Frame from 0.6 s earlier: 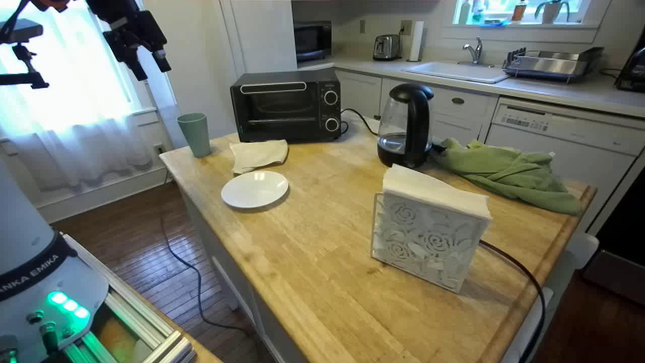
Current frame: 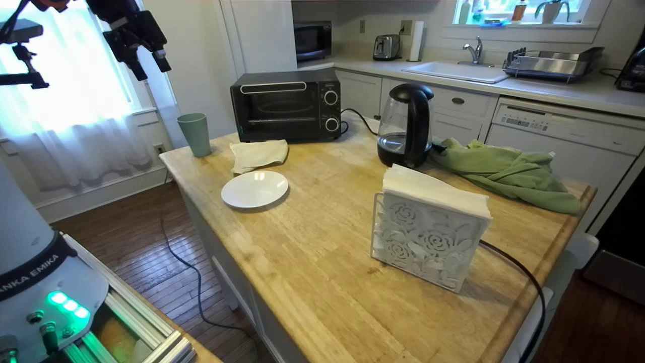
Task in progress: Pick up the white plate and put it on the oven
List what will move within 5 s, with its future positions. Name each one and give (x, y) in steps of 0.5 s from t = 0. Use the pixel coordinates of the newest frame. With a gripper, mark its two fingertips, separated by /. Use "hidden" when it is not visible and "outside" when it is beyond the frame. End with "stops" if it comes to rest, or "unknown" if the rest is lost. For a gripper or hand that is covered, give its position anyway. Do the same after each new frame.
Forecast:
gripper: (167, 70)/(146, 78) (191, 82)/(168, 81) (224, 127)/(193, 111) (250, 157)/(221, 132) (257, 160)/(229, 133) (267, 180)/(245, 150) (270, 193)/(255, 162) (272, 194)/(257, 164) (277, 205)/(260, 176) (277, 207)/(259, 178) (268, 201)/(255, 180)

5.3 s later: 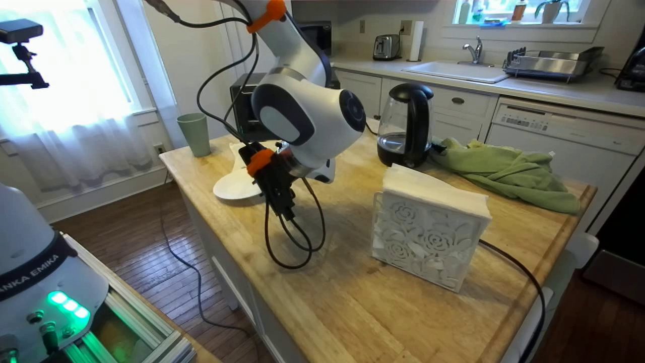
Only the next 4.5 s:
white plate: (246, 183) (239, 172) (228, 142) (247, 98) (265, 59) (272, 59) (282, 65) (289, 71) stops
gripper: (262, 196)/(255, 185) (252, 183)/(251, 181) (245, 154)/(244, 153) (255, 86)/(255, 84) (274, 56)/(274, 55) (274, 63)/(274, 61) (287, 72)/(287, 71) (288, 78)/(288, 69) (288, 83)/(284, 61) (281, 66)/(269, 42)

